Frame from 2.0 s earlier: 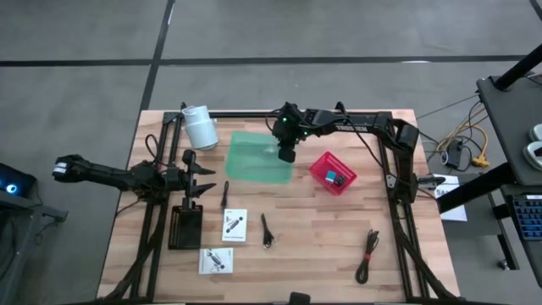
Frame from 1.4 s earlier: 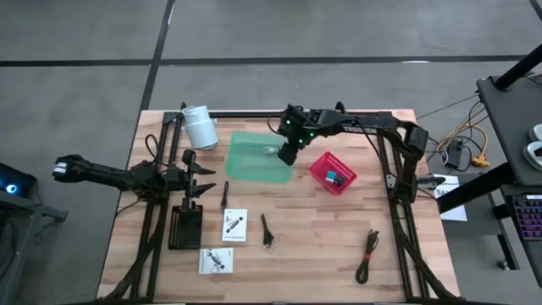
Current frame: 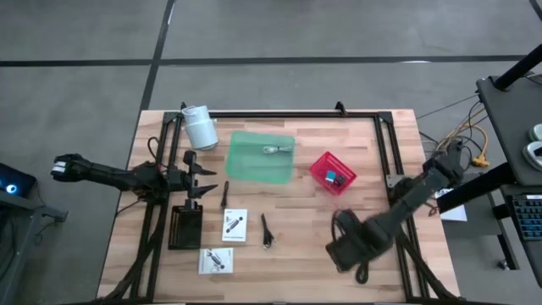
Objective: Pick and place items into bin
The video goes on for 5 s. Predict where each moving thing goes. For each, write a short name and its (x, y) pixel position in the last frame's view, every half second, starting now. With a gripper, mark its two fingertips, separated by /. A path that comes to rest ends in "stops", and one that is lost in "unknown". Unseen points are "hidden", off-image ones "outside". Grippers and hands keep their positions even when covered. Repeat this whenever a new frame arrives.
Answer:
black cable with red tie: (367, 257) (367, 257) (367, 257) (367, 257) (367, 257) (367, 257) (366, 257) (352, 251) (337, 244) (321, 237) (305, 223)
robot's right gripper: (347, 243)/(353, 239) (360, 253)/(371, 250) (363, 249)/(374, 246) (364, 245)/(375, 244) (365, 243)/(375, 241) (368, 245)/(371, 245) (368, 245)/(369, 245) (345, 239)/(346, 238) (326, 235)/(327, 234) (310, 228)/(310, 228) (294, 222)/(294, 221)

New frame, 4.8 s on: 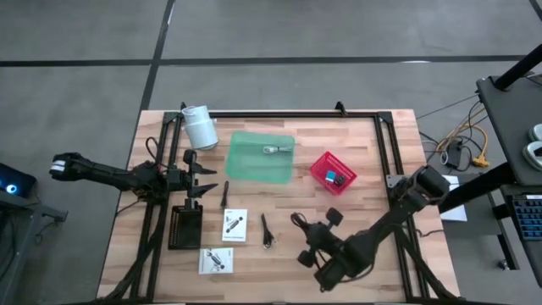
black cable with red tie: (312, 233) (294, 209) (279, 187) (273, 172) (266, 158) (258, 157) (248, 160) (252, 168) stops
robot's right gripper: (301, 224)/(302, 223) (286, 208)/(286, 207) (268, 182)/(268, 182) (259, 162)/(259, 161) (255, 153)/(255, 153) (257, 156)/(257, 156) (258, 159)/(258, 155) (258, 160)/(259, 155) (256, 184)/(255, 179) (263, 219)/(259, 214) (262, 219)/(255, 212)

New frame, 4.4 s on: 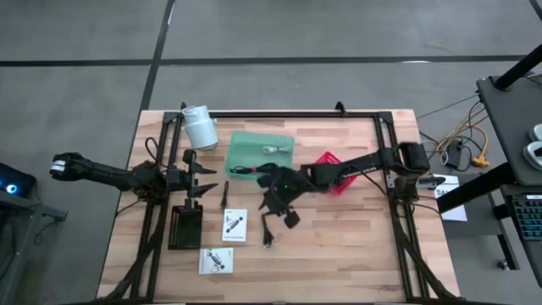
black bundled cable: (267, 231) (267, 231) (267, 231) (267, 231) (267, 231) (264, 229) (256, 208) (257, 169) (266, 151) (267, 157) (267, 159)
robot's right gripper: (262, 214)/(259, 210) (262, 218)/(256, 211) (266, 220)/(260, 214) (267, 221)/(260, 217) (266, 221)/(261, 217) (264, 218)/(264, 218) (263, 203)/(263, 203) (263, 169)/(263, 169) (277, 154)/(277, 154) (278, 154)/(278, 154) (273, 161)/(275, 157)

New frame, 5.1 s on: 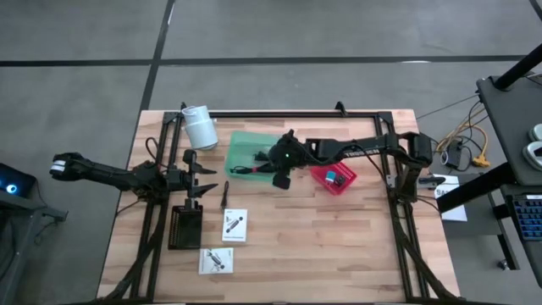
robot's left gripper: (217, 173)/(218, 183) (217, 173)/(218, 183) (217, 173)/(218, 183) (220, 175)/(220, 185) (226, 177)/(226, 187) (239, 171)/(241, 178) (226, 179)/(232, 182) (225, 190)/(232, 194) (224, 194)/(231, 198) stops
robot's right gripper: (270, 166)/(271, 161) (285, 179)/(285, 176) (319, 170)/(320, 168) (343, 161)/(344, 159) (344, 166)/(345, 164) stops

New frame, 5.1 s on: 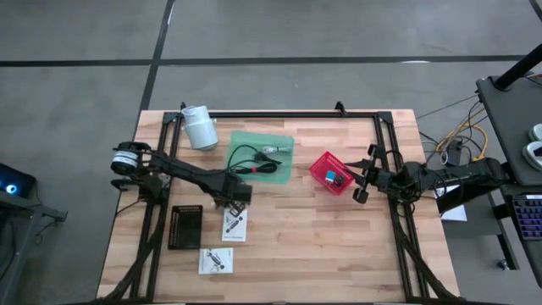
thin black bundled cable: (223, 197) hidden hidden (261, 157) stops
robot's left gripper: (227, 198)/(228, 198) (253, 194)/(253, 194) (262, 158)/(262, 159) (255, 140)/(256, 143) (240, 156)/(242, 160) (217, 180)/(220, 184) (228, 191)/(233, 196) (224, 207)/(234, 210) (224, 213)/(233, 216) (221, 216)/(230, 219) (222, 219)/(231, 222)

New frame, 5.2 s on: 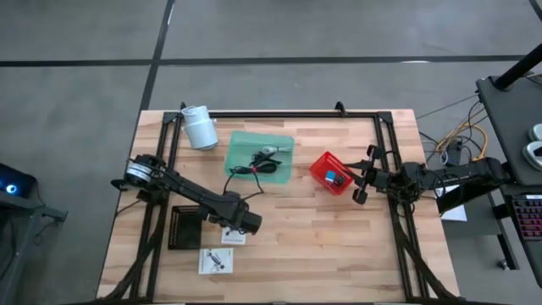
white instruction booklet: (235, 228) (234, 228) (234, 229) (233, 229) (232, 230) (233, 231) (233, 227) (222, 222) (204, 222) (190, 224) (185, 223)
robot's left gripper: (223, 220)/(231, 223) (223, 221)/(232, 224) (220, 222)/(229, 225) (220, 222)/(229, 225) (225, 224)/(227, 224) (228, 222)/(228, 222) (232, 218)/(232, 218) (219, 212)/(219, 212) (198, 213)/(198, 213) (182, 216)/(182, 216) (178, 216)/(178, 216)

